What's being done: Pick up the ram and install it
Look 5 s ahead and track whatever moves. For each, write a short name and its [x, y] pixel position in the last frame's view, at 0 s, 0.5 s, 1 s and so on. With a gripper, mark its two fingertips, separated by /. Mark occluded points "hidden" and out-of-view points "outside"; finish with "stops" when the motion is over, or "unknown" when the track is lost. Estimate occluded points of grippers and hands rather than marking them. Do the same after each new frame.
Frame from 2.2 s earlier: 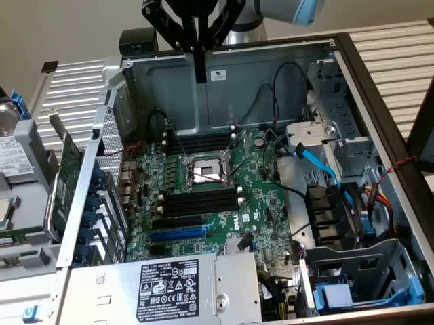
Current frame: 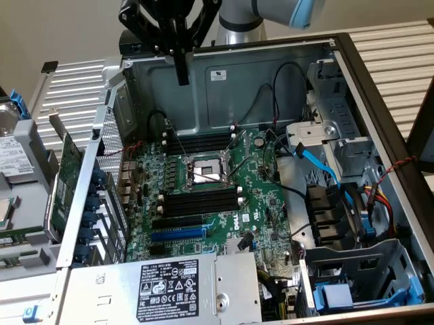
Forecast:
black robot gripper: [182, 85]/[186, 85] [166, 87]/[171, 87] [150, 90]/[155, 89] [134, 92]/[139, 92] [117, 95]/[122, 94] [101, 98]/[106, 98] [85, 102]/[90, 101] [69, 105]/[74, 104] [53, 109]/[58, 108] [37, 112]/[42, 111] [21, 116]/[26, 114]

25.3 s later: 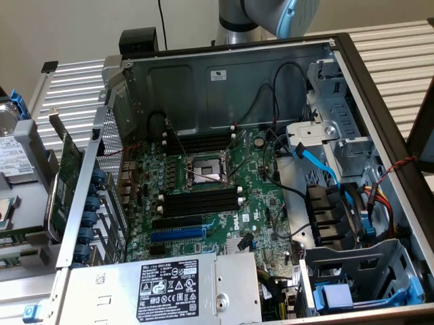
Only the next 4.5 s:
black robot gripper: outside outside outside outside [6, 237]/[4, 259] [8, 240]/[6, 261] [11, 244]/[9, 263] [10, 243]/[8, 259] [6, 240]/[5, 251] [3, 237]/[2, 244]

